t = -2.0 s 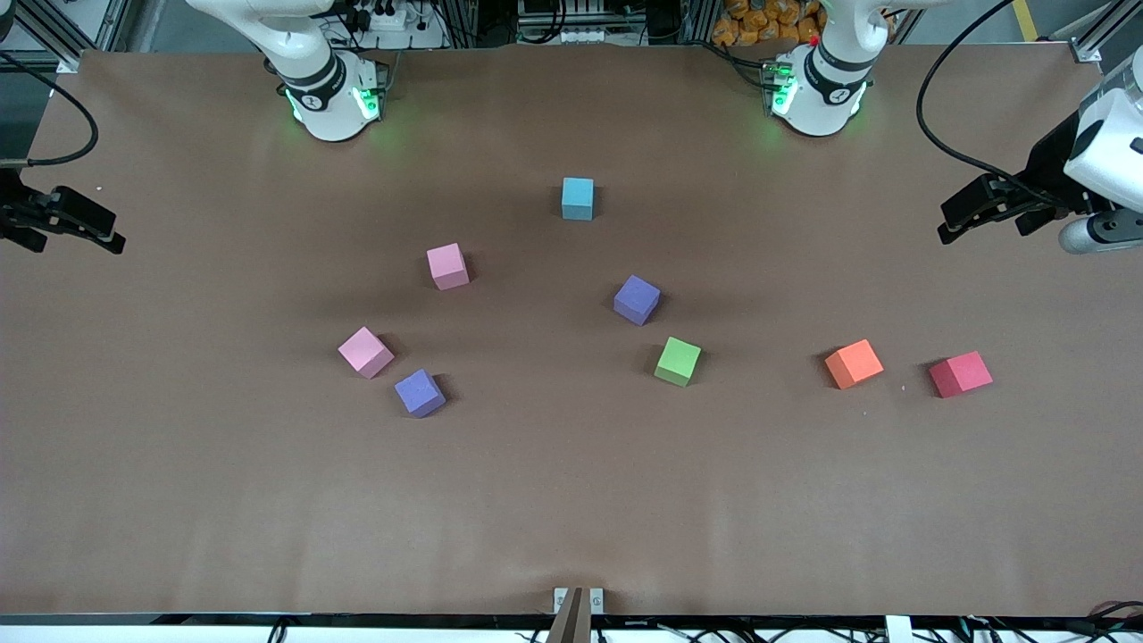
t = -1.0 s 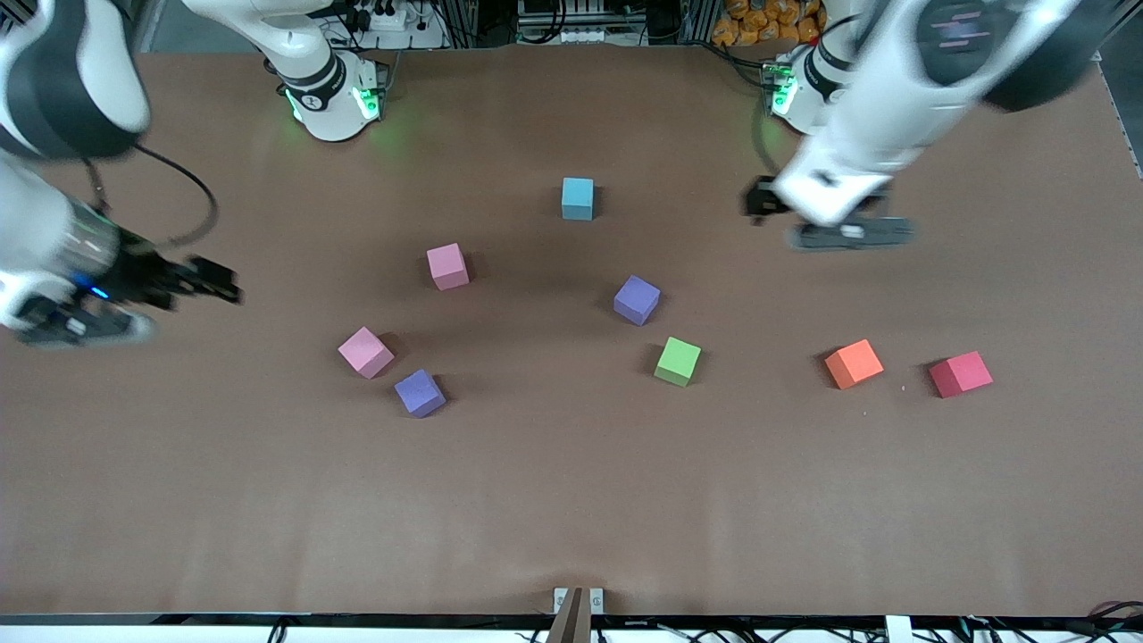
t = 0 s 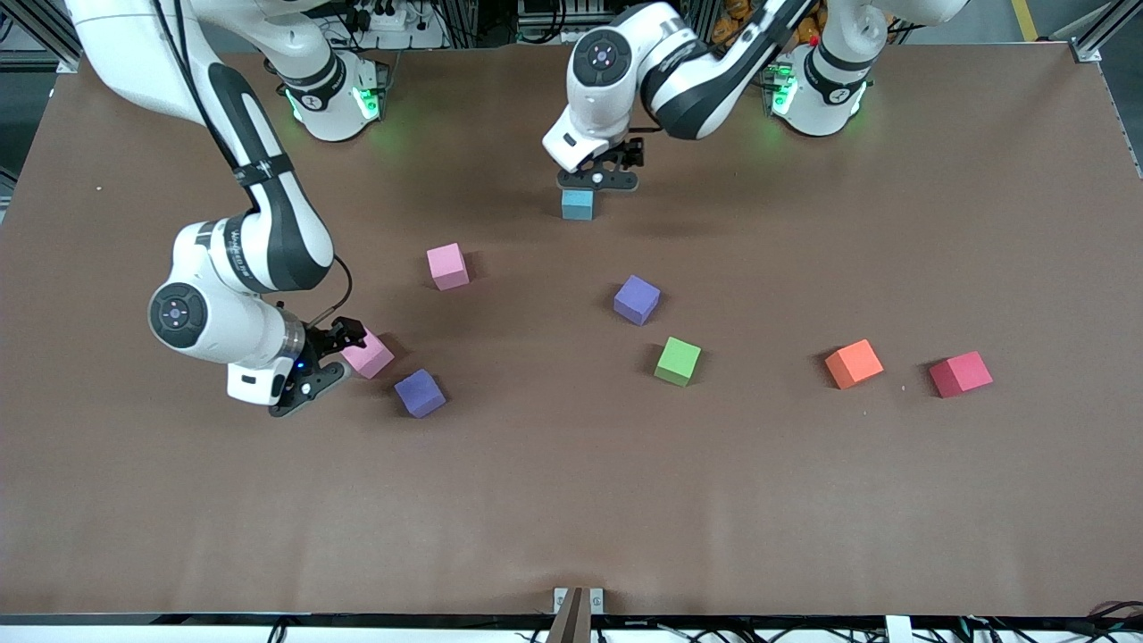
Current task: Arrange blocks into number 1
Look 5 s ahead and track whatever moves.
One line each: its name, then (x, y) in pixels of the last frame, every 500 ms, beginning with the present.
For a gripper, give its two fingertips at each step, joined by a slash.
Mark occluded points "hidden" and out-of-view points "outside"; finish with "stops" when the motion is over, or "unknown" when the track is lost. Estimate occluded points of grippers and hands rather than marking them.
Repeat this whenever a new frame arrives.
pink block: (366, 352) (366, 352) (366, 352) (369, 352) (363, 359) (355, 354) (362, 332) (372, 313) (403, 296) (481, 257) (542, 216)
robot's left gripper: (573, 167)/(621, 169) (561, 182)/(605, 178) (556, 186)/(598, 182) (555, 185)/(593, 184) (560, 188)/(593, 189) (564, 190)/(590, 191) (560, 173)/(583, 174) (558, 170)/(586, 171) (561, 193)/(606, 188) (608, 261)/(654, 245) (609, 284)/(650, 261)
robot's right gripper: (318, 372)/(361, 344) (331, 368)/(369, 339) (346, 366)/(382, 336) (355, 366)/(390, 337) (351, 367)/(376, 348) (332, 368)/(361, 353) (349, 328)/(381, 324) (358, 312)/(390, 308) (376, 303)/(409, 301) (467, 260)/(499, 257) (534, 208)/(564, 206)

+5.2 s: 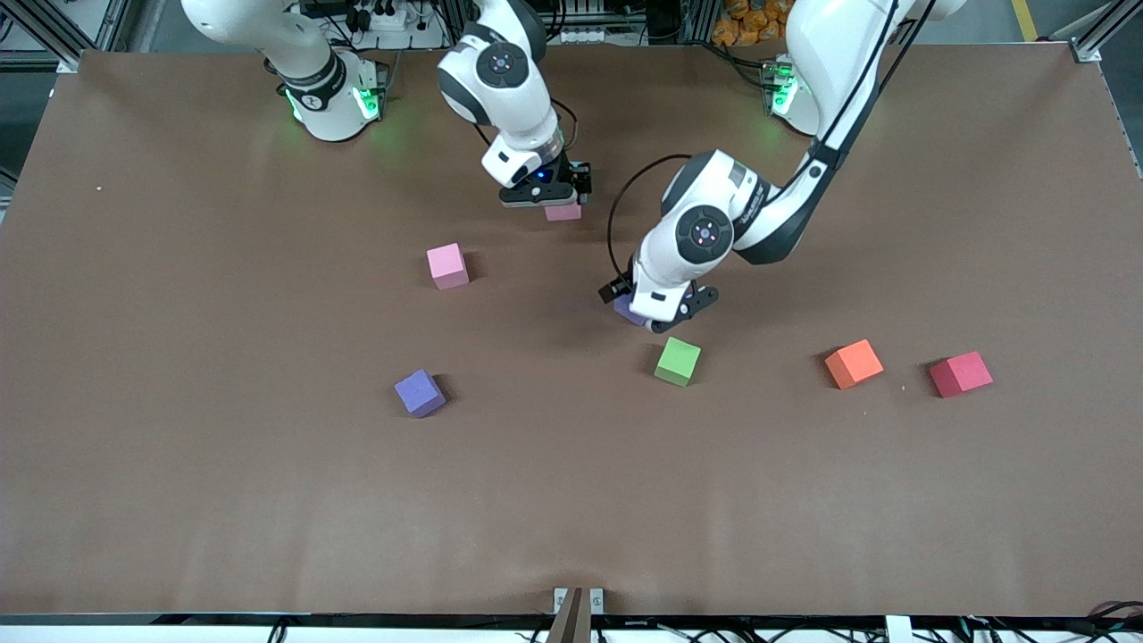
purple block: (638, 300) (638, 300) (639, 300) (639, 299) (621, 280) (595, 255) (586, 246) (582, 246) (578, 244) stops
pink block: (448, 266) (448, 266) (448, 266) (448, 266) (448, 266) (448, 266) (448, 266) (448, 266) (449, 272) (451, 279) (492, 279)
robot's left gripper: (611, 294)/(651, 271) (618, 310)/(655, 286) (624, 307)/(651, 289) (623, 303)/(648, 292) (593, 272)/(621, 269) (576, 250)/(603, 250) (569, 240)/(596, 240) (565, 240)/(592, 241) (561, 239)/(587, 240) (553, 239)/(592, 239) (570, 280)/(618, 274)
robot's right gripper: (549, 203)/(578, 202) (554, 211)/(583, 210) (560, 211)/(589, 209) (541, 214)/(585, 212) (453, 254)/(500, 245) (407, 282)/(453, 274) (417, 285)/(461, 275) (428, 278)/(471, 267) (431, 276)/(463, 268) (430, 285)/(457, 279) (449, 283)/(476, 277)

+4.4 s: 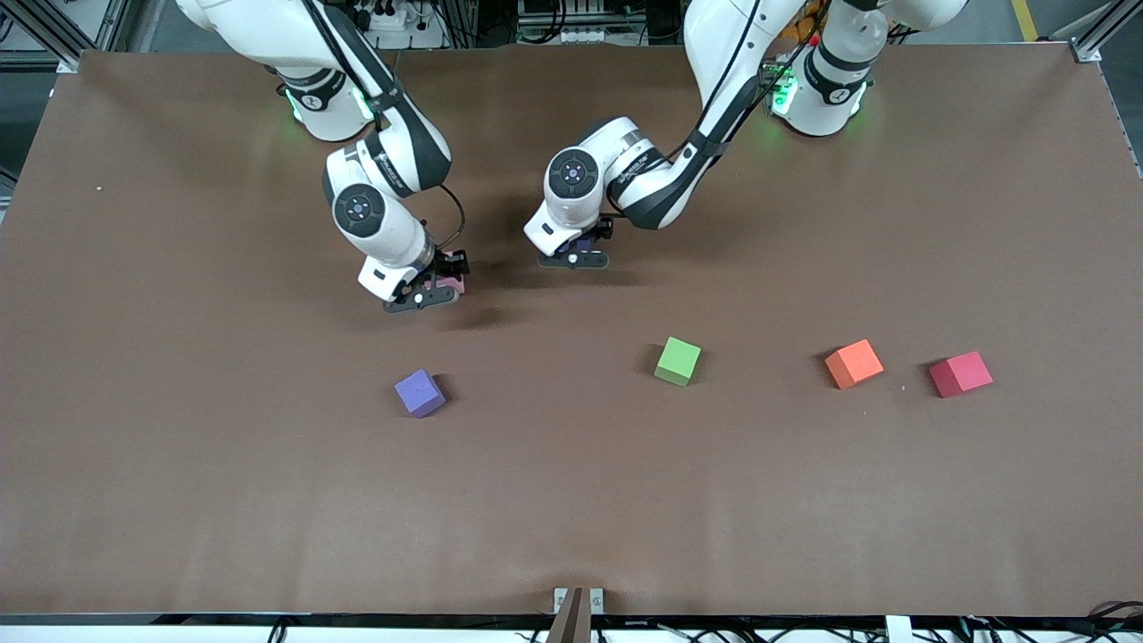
pink block: (445, 279) (486, 279) (527, 279) (558, 276) (565, 269) (572, 262) stops
green block: (677, 361) (677, 361) (677, 361) (677, 361) (677, 361) (677, 361) (662, 353) (637, 341) (612, 328) (590, 314) hidden
robot's left gripper: (555, 238)/(591, 238) (562, 273)/(609, 268) (620, 326)/(662, 305) (664, 364)/(695, 331) (667, 369)/(696, 334) (670, 376)/(698, 341) (663, 368)/(684, 348) (624, 341)/(651, 334) (601, 327)/(626, 323) (574, 310)/(600, 308) (563, 299)/(588, 297)
robot's right gripper: (431, 283)/(458, 277) (439, 285)/(467, 279) (520, 269)/(547, 260) (545, 287)/(573, 280) (563, 264)/(590, 261) (556, 264)/(597, 259) (513, 267)/(563, 266) (385, 320)/(443, 313) (238, 328)/(310, 328) (110, 276)/(185, 285) (82, 261)/(159, 268)

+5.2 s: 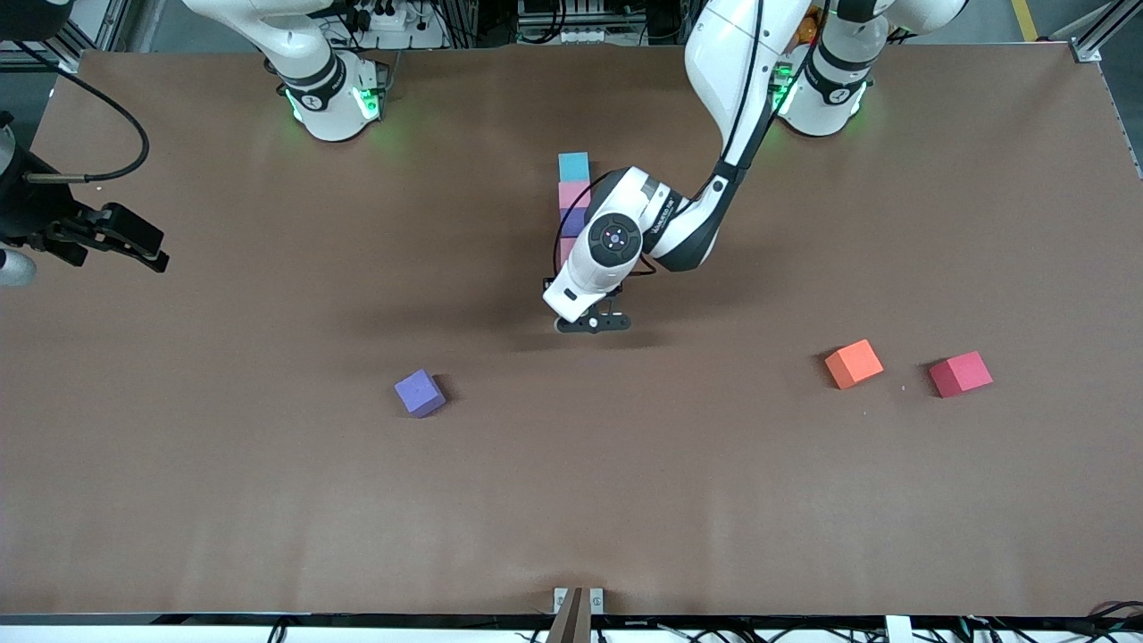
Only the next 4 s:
robot's left gripper: (561, 298)/(587, 297) (563, 295)/(588, 294) (564, 294)/(590, 293) (546, 289)/(590, 285) (619, 295)/(672, 282) (760, 292)/(823, 276) (892, 271)/(959, 254) (931, 235)/(1000, 217) (948, 217)/(1021, 207)
robot's right gripper: (88, 260)/(163, 266) (51, 250)/(128, 253) (37, 235)/(116, 236) (40, 228)/(118, 229) stops

